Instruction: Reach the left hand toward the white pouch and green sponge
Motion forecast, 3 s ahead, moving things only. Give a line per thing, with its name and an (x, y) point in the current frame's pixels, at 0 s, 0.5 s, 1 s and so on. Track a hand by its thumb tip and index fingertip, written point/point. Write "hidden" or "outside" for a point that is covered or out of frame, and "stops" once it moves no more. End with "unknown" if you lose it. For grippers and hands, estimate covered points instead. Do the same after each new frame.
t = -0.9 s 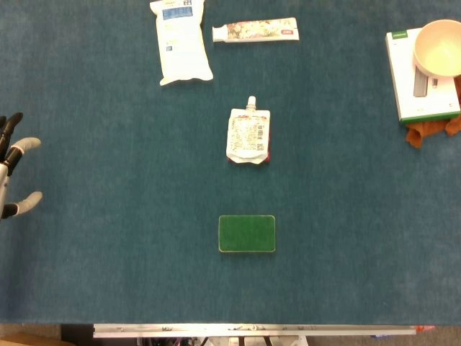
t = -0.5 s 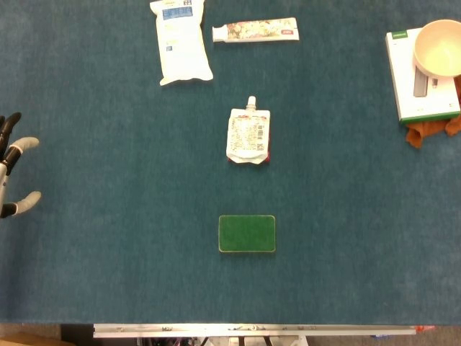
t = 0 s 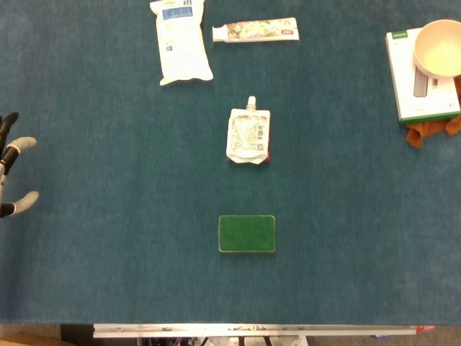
five-fingered robot hand: (36, 195)/(34, 141) (58, 199)/(40, 139) (65, 201)/(40, 130) (74, 205)/(77, 131) (79, 183)/(140, 139) (80, 156)/(171, 155) (84, 156)/(178, 175)

